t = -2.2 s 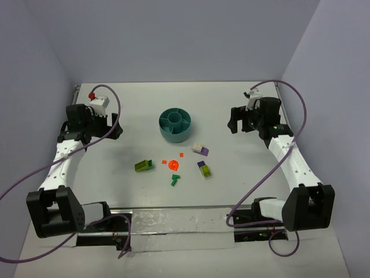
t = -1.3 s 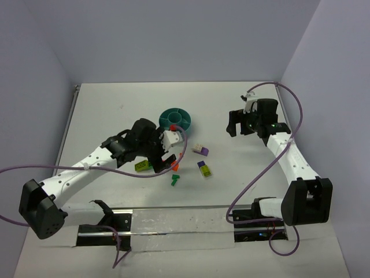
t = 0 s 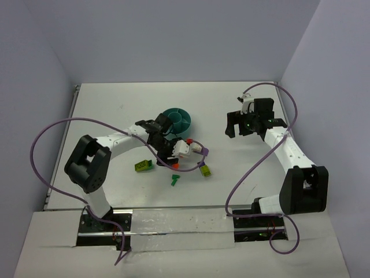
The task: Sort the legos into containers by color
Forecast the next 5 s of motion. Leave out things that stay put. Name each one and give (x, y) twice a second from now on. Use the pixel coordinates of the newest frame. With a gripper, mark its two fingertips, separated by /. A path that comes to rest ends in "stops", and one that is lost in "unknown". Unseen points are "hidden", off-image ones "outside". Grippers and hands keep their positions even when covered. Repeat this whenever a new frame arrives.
round orange lego piece: (173, 165) (173, 165) (173, 165) (174, 164) (177, 158) (178, 130) (176, 116) (176, 115) (176, 115) hidden hidden
robot's left gripper: (175, 155)/(172, 168) (176, 157)/(173, 169) (176, 158)/(173, 166) (175, 159)/(173, 165) (175, 160)/(174, 166) (179, 123)/(180, 130) (171, 111)/(174, 116) (172, 108)/(176, 113) (172, 109)/(177, 115) (170, 101)/(179, 111) (136, 89)/(148, 96)
robot's right gripper: (226, 132)/(242, 128) (226, 132)/(242, 128) (226, 133)/(242, 129) (226, 134)/(242, 130) (226, 134)/(242, 130) (225, 132)/(241, 128) (225, 131)/(241, 127) (225, 131)/(241, 127) (225, 131)/(241, 127) (223, 132)/(239, 127) (188, 143)/(202, 132)

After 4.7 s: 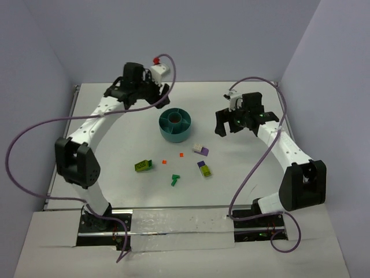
robot's left gripper: (160, 94)/(170, 102) (130, 94)/(142, 99) (137, 100)/(146, 107) (137, 102)/(146, 109) (135, 102)/(147, 111) (134, 103)/(147, 112) (133, 103)/(146, 112) (133, 103)/(145, 112) (132, 103)/(145, 111) stops
robot's right gripper: (216, 131)/(231, 125) (180, 154)/(191, 140) (183, 161)/(182, 147) (181, 156)/(179, 148) (183, 155)/(182, 147) (183, 159)/(181, 152) (182, 159)/(180, 152) (182, 159)/(181, 154) (182, 162)/(182, 160) (172, 143)/(172, 140) (171, 107)/(172, 104)

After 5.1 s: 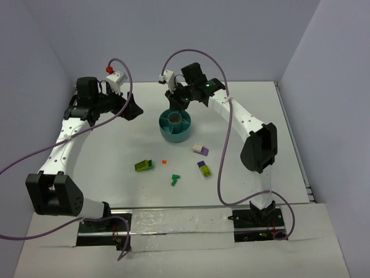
robot's left gripper: (129, 103)/(143, 110) (129, 102)/(143, 110) (130, 104)/(143, 111) (131, 105)/(144, 112) (153, 135)/(161, 145) (160, 157)/(169, 165) (158, 160)/(166, 164) (161, 162)/(168, 165) (164, 161)/(167, 162) (165, 153)/(166, 154) (172, 110)/(174, 111)
robot's right gripper: (171, 108)/(172, 106) (173, 113)/(175, 111) (174, 119)/(176, 115) (171, 122)/(175, 114) (198, 104)/(212, 93) (212, 114)/(228, 106) (212, 116)/(228, 108) (212, 118)/(227, 110) (212, 118)/(227, 110) (211, 119)/(226, 110) (209, 120)/(224, 113)

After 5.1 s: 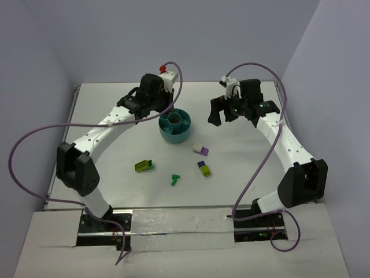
lime green lego brick: (142, 166) (142, 166) (142, 166) (142, 166) (142, 166) (142, 166) (142, 166) (142, 166) (142, 166) (142, 166) (146, 159)
dark green lego brick: (150, 165) (150, 165) (150, 165) (150, 165) (150, 165) (150, 165) (150, 165) (150, 165) (150, 165) (150, 165) (154, 157)
robot's left gripper: (171, 106)/(173, 107) (177, 108)/(178, 109) (177, 113)/(178, 114) (174, 112)/(179, 114) (177, 109)/(186, 118) (137, 129)/(145, 142) (133, 155)/(138, 169) (139, 151)/(143, 165) (145, 156)/(146, 170) (145, 158)/(147, 167) (147, 159)/(147, 164)
robot's right gripper: (209, 120)/(224, 113) (209, 121)/(224, 114) (209, 121)/(224, 114) (209, 121)/(224, 114) (211, 128)/(225, 121) (212, 131)/(226, 123) (209, 132)/(223, 124) (209, 132)/(223, 125) (209, 133)/(222, 125) (208, 133)/(222, 125) (204, 134)/(216, 126)

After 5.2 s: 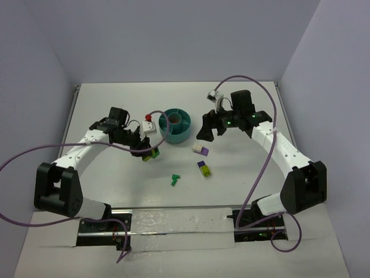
lime green lego brick: (149, 155) (158, 149) (160, 152) (161, 154) (160, 154) (155, 146) (149, 127) (143, 115) (142, 115) (147, 118) (152, 120)
dark green lego brick: (156, 153) (165, 146) (167, 150) (168, 152) (168, 153) (174, 151) (181, 136) (181, 126) (181, 128) (182, 129) hidden
robot's left gripper: (151, 149)/(152, 155) (161, 142)/(161, 146) (163, 146)/(162, 150) (164, 148)/(163, 152) (164, 148)/(163, 152) (156, 140)/(155, 145) (147, 117)/(150, 120) (138, 106)/(143, 107) (139, 109)/(144, 111) (144, 112)/(148, 115) (149, 113)/(153, 116)
robot's right gripper: (197, 137)/(207, 127) (175, 146)/(178, 132) (169, 153)/(169, 141) (167, 152)/(167, 146) (167, 152)/(167, 147) (173, 157)/(173, 152) (179, 132)/(183, 127) (179, 123)/(185, 119) (179, 125)/(185, 121) (179, 126)/(185, 123) (175, 130)/(187, 123)

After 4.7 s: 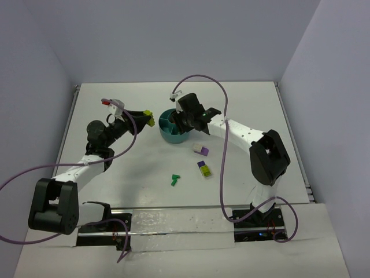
lime green lego brick: (149, 118) (154, 122) (160, 121) (163, 123) (165, 126) stops
lime and purple lego stack: (204, 169) (204, 169) (204, 169) (204, 169) (204, 169) (204, 169) (204, 169) (204, 169) (204, 169) (204, 170) (190, 159)
robot's left gripper: (146, 112)/(150, 115) (152, 115)/(156, 118) (159, 116)/(162, 119) (161, 118)/(164, 121) (162, 117)/(166, 123) (158, 109)/(164, 118) (135, 109)/(144, 118) (133, 119)/(142, 126) (133, 122)/(142, 129) (133, 123)/(142, 129) (149, 141)/(152, 150)
robot's right gripper: (178, 129)/(185, 124) (171, 125)/(186, 116) (182, 115)/(198, 107) (181, 115)/(197, 108) (181, 116)/(197, 109) (185, 125)/(201, 117) (201, 166)/(214, 156) (200, 176)/(210, 168) (201, 173)/(210, 166) (202, 172)/(207, 169) (194, 163)/(196, 158)

